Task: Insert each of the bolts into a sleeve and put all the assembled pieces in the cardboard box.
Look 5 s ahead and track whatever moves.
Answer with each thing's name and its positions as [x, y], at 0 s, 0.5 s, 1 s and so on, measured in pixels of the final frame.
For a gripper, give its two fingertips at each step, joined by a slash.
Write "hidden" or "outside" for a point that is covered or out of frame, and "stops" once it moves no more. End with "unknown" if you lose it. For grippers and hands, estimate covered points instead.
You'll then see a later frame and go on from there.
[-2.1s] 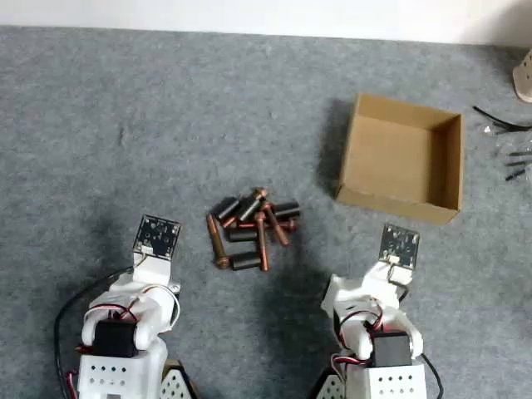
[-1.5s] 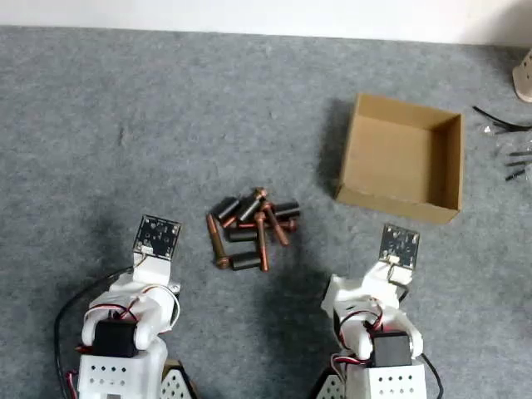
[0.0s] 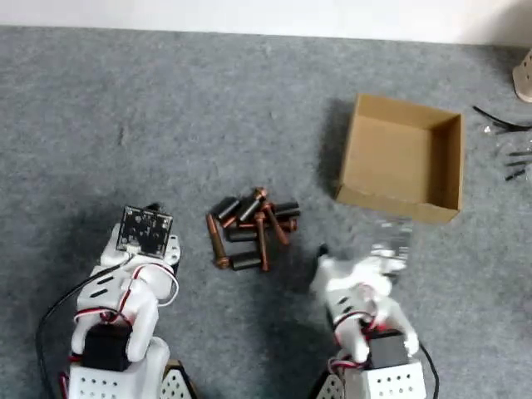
copper bolt: [275, 224] [275, 224] [275, 224] [275, 224] [277, 225] [281, 228] [283, 231] stops
copper bolt: [269, 225] [269, 225] [269, 225] [269, 225] [269, 227] [269, 231] [269, 234] stops
left gripper: [152, 205]/[159, 207] [156, 215]/[164, 217] [153, 234]/[162, 235] [151, 243]/[161, 244] [151, 243]/[161, 244] [151, 243]/[161, 244] [151, 243]/[161, 244] [151, 243]/[161, 244] [151, 243]/[161, 244] [165, 241]/[179, 244] [181, 240]/[202, 243]
right gripper: [319, 247]/[325, 246] [343, 246]/[348, 244] [321, 242]/[329, 240] [293, 224]/[308, 219] [278, 216]/[296, 207] [280, 220]/[295, 211] [284, 223]/[298, 215] [293, 225]/[307, 220] [302, 226]/[316, 225] [307, 232]/[322, 231] [312, 239]/[327, 238]

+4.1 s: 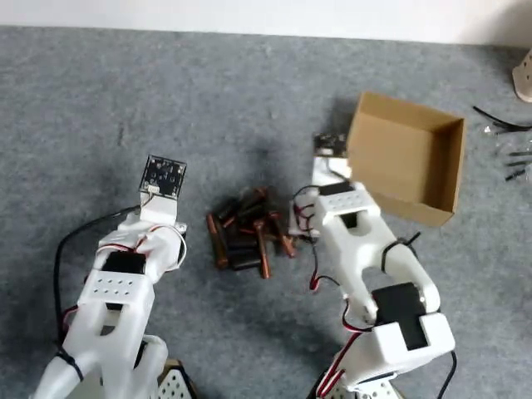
copper bolt: [217, 242] [217, 242] [217, 242] [217, 242] hidden hidden [214, 245] [211, 248] hidden hidden [176, 219]
left gripper: [151, 243]/[161, 244] [168, 241]/[184, 244] [185, 239]/[206, 243] [198, 239]/[225, 244] [199, 244]/[227, 248] [201, 247]/[228, 251] [203, 245]/[223, 249] [200, 248]/[210, 251] [172, 247]/[175, 256] [155, 221]/[156, 231] [169, 214]/[170, 224]
right gripper: [303, 226]/[318, 226] [308, 233]/[323, 233] [313, 240]/[328, 239] [317, 246]/[332, 244] stops

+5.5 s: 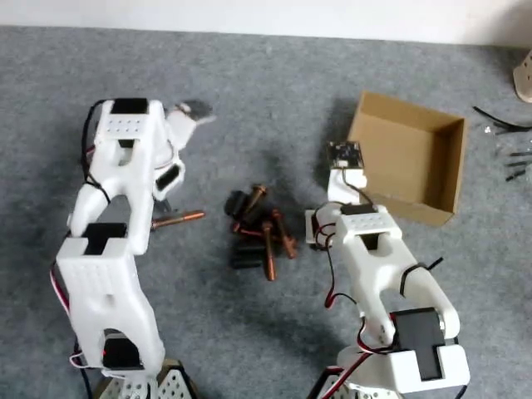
copper bolt: [175, 219] [175, 219] [175, 219] [175, 219] [175, 221] [173, 224] [168, 228] [160, 232] [151, 237] [169, 223] [203, 197]
left gripper: [150, 200]/[172, 213] [141, 204]/[182, 199] [149, 216]/[177, 201] [156, 229]/[172, 203] [160, 234]/[168, 206] [160, 230]/[166, 213] [156, 230]/[162, 219] [149, 234]/[156, 224] [142, 238]/[150, 228] [159, 222]/[168, 212] [190, 192]/[201, 182]
right gripper: [317, 246]/[332, 244] [317, 246]/[332, 244] [317, 246]/[332, 244] [317, 246]/[332, 244] [317, 246]/[332, 244] [317, 246]/[332, 244] [315, 242]/[330, 240] [311, 235]/[327, 233] [308, 229]/[324, 226] [296, 226]/[311, 220] [277, 226]/[292, 216]

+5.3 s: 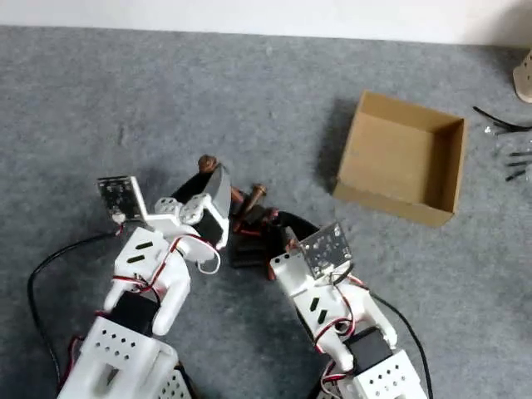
copper bolt: [224, 181] [247, 194] [243, 185] [253, 204] [236, 193] [245, 207] [245, 213] [244, 209] [244, 216] [246, 218] [251, 222]
black sleeve: [277, 232] [269, 232] [269, 232] [269, 232] [263, 235] [265, 235] stops
left gripper: [209, 175]/[221, 165] [235, 185]/[247, 177] [229, 179]/[241, 170] [240, 196]/[252, 188] [223, 188]/[235, 180] [234, 203]/[246, 195] [234, 210]/[247, 201] [230, 206]/[242, 196] [231, 212]/[245, 204] [233, 214]/[246, 206] [237, 219]/[254, 212]
right gripper: [266, 225]/[280, 214] [258, 229]/[272, 218] [258, 229]/[272, 218] [258, 229]/[272, 218] [251, 234]/[266, 221] [253, 233]/[268, 220] stops

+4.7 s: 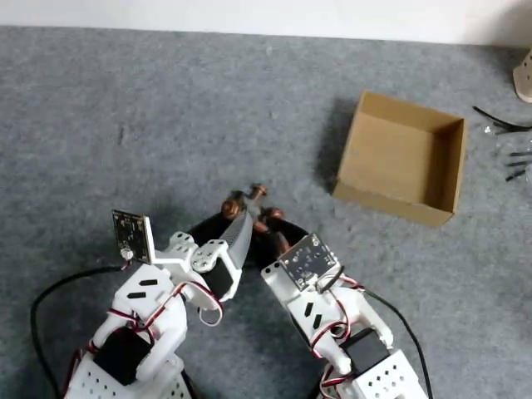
copper bolt: [247, 219] [254, 224] [261, 229] [270, 231] [291, 223] [313, 214] [335, 216] [351, 184] [387, 171] [402, 190] hidden
black sleeve: [268, 234] [268, 235] [269, 236] [273, 235] [293, 228] [313, 221] [334, 222] [350, 189] [390, 171] [404, 190] hidden
left gripper: [234, 215]/[247, 207] [239, 221]/[258, 215] [244, 227]/[269, 223] [242, 229]/[274, 226] [212, 217]/[249, 212] [182, 204]/[225, 197] [149, 209]/[170, 207] [143, 211]/[155, 211] stops
right gripper: [256, 232]/[271, 219] [257, 234]/[272, 221] [258, 236]/[274, 222] [262, 234]/[279, 221] [282, 222]/[300, 211] [302, 209]/[321, 202] [325, 212]/[344, 208] [341, 181]/[360, 178] [385, 165]/[396, 173] [400, 182]/[408, 198] [370, 175]/[384, 185]

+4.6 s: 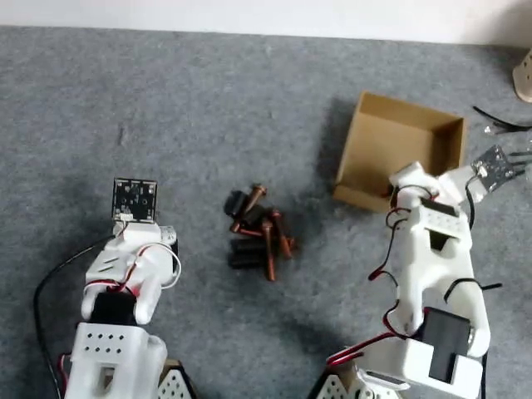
copper bolt: [249, 208] [249, 208] [249, 208] [249, 208] [249, 208] [249, 208] [241, 204] stops
black sleeve: [248, 246] [248, 246] [248, 246] [248, 246] [248, 246] [248, 246] [248, 246] [246, 247] [244, 259] [241, 273] [238, 287]
black sleeve: [246, 261] [246, 261] [246, 261] [246, 261] [246, 261] [246, 261] [246, 261] [246, 262] [243, 273] [240, 287] [237, 302]
right gripper: [400, 185]/[407, 202] [363, 173]/[378, 181] [301, 192]/[319, 197] [259, 210]/[276, 211] [247, 206]/[266, 208] [239, 198]/[262, 207] [239, 203]/[262, 213] [242, 207]/[264, 218] [242, 213]/[262, 222] [242, 220]/[260, 226] [241, 226]/[258, 230]

